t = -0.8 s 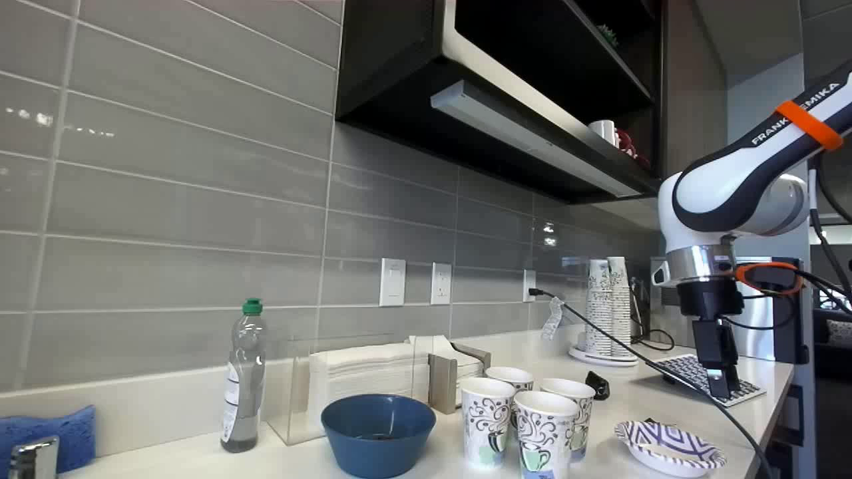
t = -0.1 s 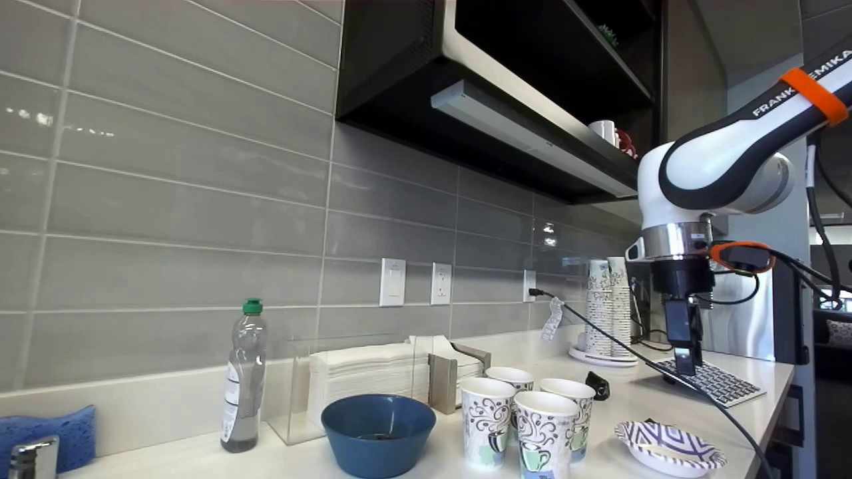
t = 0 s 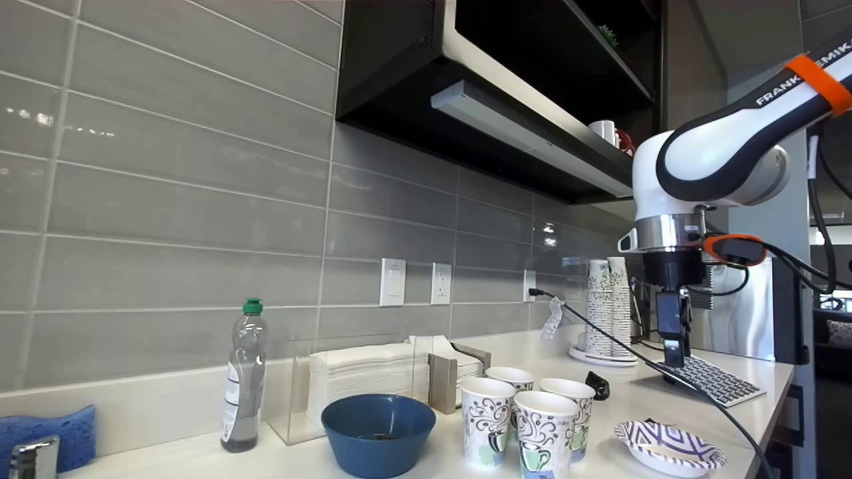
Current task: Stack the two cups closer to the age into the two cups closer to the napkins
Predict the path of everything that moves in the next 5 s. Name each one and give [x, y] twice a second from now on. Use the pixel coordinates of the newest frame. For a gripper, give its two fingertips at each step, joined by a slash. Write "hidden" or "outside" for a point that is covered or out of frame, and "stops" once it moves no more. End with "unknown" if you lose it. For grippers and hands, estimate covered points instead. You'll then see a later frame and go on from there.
patterned paper cup with blue label: [545, 440] [545, 440] [545, 440] [545, 440] [545, 440] [545, 440] [545, 440] [545, 439] [555, 432] [572, 406] [572, 354]
patterned paper cup: [566, 420] [566, 420] [566, 420] [566, 420] [566, 420] [566, 420] [565, 421] [562, 422] [569, 423] [581, 401] [578, 353]
gripper: [685, 357]/[678, 367] [620, 338]/[613, 348] [612, 342]/[604, 353] [602, 346]/[594, 358] [587, 367]/[575, 378] [575, 377]/[562, 388] [561, 389]/[552, 400] [554, 404]/[551, 408] [561, 399]/[560, 400] [581, 382]/[580, 383] [575, 320]/[575, 320]

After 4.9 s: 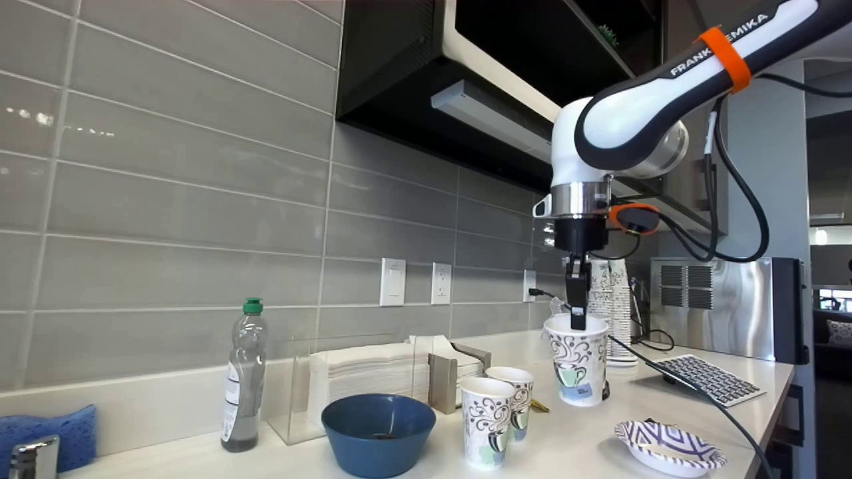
patterned paper cup with blue label: [576, 359] [542, 322] [521, 327] [502, 336] [497, 342] [496, 346] [493, 367] [490, 392] [487, 414] stops
patterned paper cup: [583, 358] [548, 323] [530, 328] [512, 335] [508, 340] [506, 344] [505, 345] [504, 345] [504, 351] [511, 397] [511, 397]
gripper: [580, 328]/[579, 329] [547, 293]/[547, 293] [520, 302]/[519, 302] [508, 310]/[508, 311] [506, 315]/[506, 315] [506, 320]/[506, 320] [502, 321]/[501, 322] [502, 325]/[497, 329] [502, 328]/[502, 328] [508, 322]/[503, 326] [512, 312]/[501, 321]

